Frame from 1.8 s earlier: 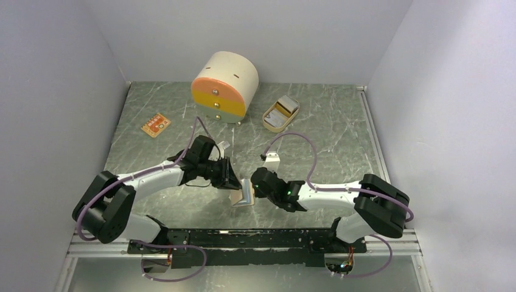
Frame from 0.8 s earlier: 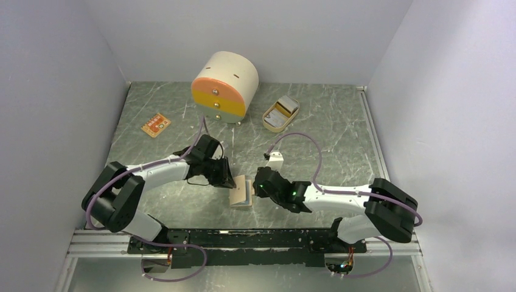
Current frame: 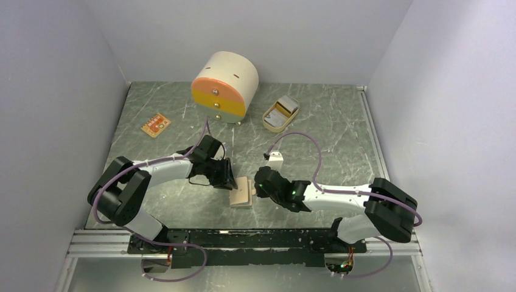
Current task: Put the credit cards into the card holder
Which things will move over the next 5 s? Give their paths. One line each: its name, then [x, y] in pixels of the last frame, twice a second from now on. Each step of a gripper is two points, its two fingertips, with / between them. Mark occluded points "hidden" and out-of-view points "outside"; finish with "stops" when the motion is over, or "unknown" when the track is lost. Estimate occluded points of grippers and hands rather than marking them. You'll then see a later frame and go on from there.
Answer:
robot's right gripper: [256, 184]/[257, 184] [248, 184]/[248, 184] [242, 188]/[242, 187] [243, 185]/[243, 185] [243, 186]/[243, 186] [242, 186]/[242, 186] [241, 187]/[241, 187] [242, 189]/[242, 189] stops

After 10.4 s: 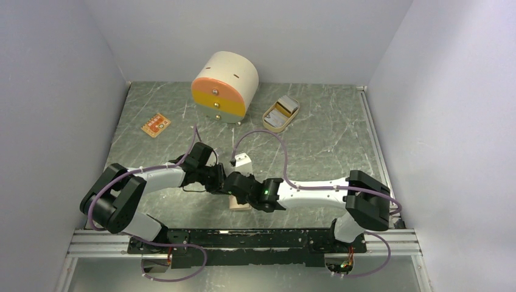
robot's right gripper: [237, 192]/[241, 190] [238, 193]/[240, 192] [239, 193]/[242, 192] [242, 192]/[242, 192] [240, 192]/[241, 192] [240, 193]/[240, 193] [239, 188]/[244, 186] [249, 194]/[253, 193] [248, 193]/[251, 193] [242, 185]/[246, 185] [244, 189]/[247, 189]

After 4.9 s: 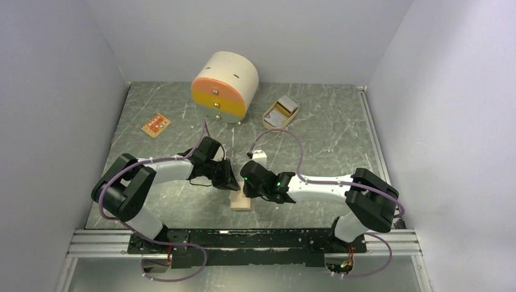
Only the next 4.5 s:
robot's left gripper: [238, 189]/[240, 188] [238, 189]/[240, 188] [238, 189]/[240, 188] [238, 189]/[240, 188] [238, 189]/[240, 189] [238, 189]/[240, 188] [238, 160]/[243, 159] [210, 139]/[228, 140] [199, 155]/[218, 155] [198, 157]/[217, 158]
robot's right gripper: [244, 189]/[247, 189] [244, 191]/[246, 190] [243, 193]/[245, 192] [242, 193]/[244, 192] [242, 194]/[244, 193] [241, 193]/[244, 192] [240, 169]/[254, 167] [255, 158]/[278, 158] [270, 158]/[293, 160] [269, 159]/[292, 161]

